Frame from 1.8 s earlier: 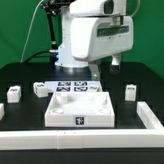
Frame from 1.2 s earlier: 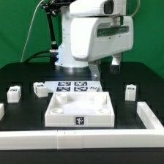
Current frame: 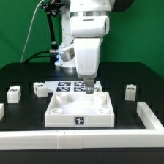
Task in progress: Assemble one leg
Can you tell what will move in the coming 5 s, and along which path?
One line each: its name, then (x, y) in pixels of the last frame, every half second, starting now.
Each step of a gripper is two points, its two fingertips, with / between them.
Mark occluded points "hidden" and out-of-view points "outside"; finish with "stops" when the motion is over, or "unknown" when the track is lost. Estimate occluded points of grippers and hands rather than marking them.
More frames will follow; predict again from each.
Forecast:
white square tabletop: (80, 110) (80, 110) (80, 110) (80, 110) (80, 110) (82, 110) (83, 110) (94, 113) (104, 116) (112, 120) (114, 120)
gripper: (90, 92)/(91, 84) (80, 93)/(78, 85) (79, 95)/(77, 87) (81, 102)/(79, 93) (80, 103)/(79, 96) (79, 100)/(79, 99) (79, 100)/(79, 99) (86, 102)/(86, 102) (98, 105)/(97, 104) (105, 107)/(105, 106) (105, 109)/(104, 106)

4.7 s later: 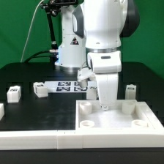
gripper: (105, 108)/(105, 107) (105, 111)/(103, 104) (105, 113)/(102, 103) (107, 99)/(106, 91) (109, 94)/(110, 86) (103, 92)/(117, 86) (112, 89)/(134, 86) (115, 88)/(138, 87) (118, 89)/(140, 89) (117, 86)/(139, 86) (116, 85)/(138, 85)

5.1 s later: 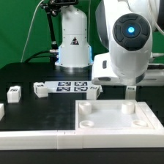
white table leg with tags: (131, 93) (131, 93) (131, 93) (132, 93) (132, 92) (132, 88) (131, 83) (132, 80) (136, 74) (137, 81) (134, 83)
gripper: (117, 86)/(139, 86) (120, 88)/(142, 88) (122, 91)/(144, 91) (125, 91)/(141, 91) (128, 91)/(137, 91) (127, 84)/(137, 84) (127, 82)/(137, 82) (127, 75)/(137, 75) (131, 71)/(142, 70) (131, 76)/(143, 74) (131, 80)/(143, 78)

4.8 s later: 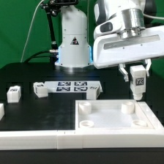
white table leg with tags: (138, 82) (129, 84) (128, 85) (135, 96) (142, 102) (140, 108) stops
gripper: (132, 79)/(144, 77) (123, 82)/(134, 81) (121, 83)/(133, 81) (129, 96)/(141, 94) (134, 99)/(147, 97) (133, 104)/(145, 103) (132, 106)/(145, 105) (125, 108)/(152, 105) (121, 96)/(151, 93) (122, 92)/(152, 88) (127, 95)/(156, 89)

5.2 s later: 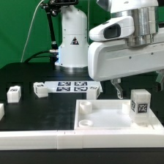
white square tabletop: (113, 120) (113, 120) (113, 120) (114, 120) (114, 120) (114, 120) (114, 120) (114, 120) (114, 120) (114, 120) (110, 120)
white table leg with tags: (140, 109) (140, 109) (139, 109) (139, 109) (138, 109) (138, 109) (140, 109) (141, 109) (141, 109) (140, 109) (136, 109)
gripper: (126, 97)/(155, 90) (125, 100)/(155, 95) (123, 102)/(152, 98) (131, 101)/(145, 99) (133, 101)/(147, 101) (133, 99)/(146, 101) (138, 99)/(147, 102) (131, 97)/(159, 101) (125, 100)/(157, 98) (123, 103)/(147, 100) (128, 102)/(142, 101)

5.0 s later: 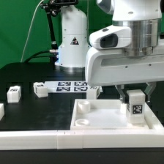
white square tabletop: (110, 120) (111, 119) (113, 118) stops
white table leg with tags: (136, 109) (137, 109) (139, 108) stops
gripper: (128, 102)/(142, 101) (132, 101)/(145, 103) (135, 99)/(145, 104) (129, 98)/(156, 105) (129, 101)/(160, 101) (126, 105)/(153, 100) (133, 104)/(145, 102) (133, 104)/(147, 103) (135, 102)/(147, 105) (137, 102)/(146, 106) (129, 101)/(156, 107)

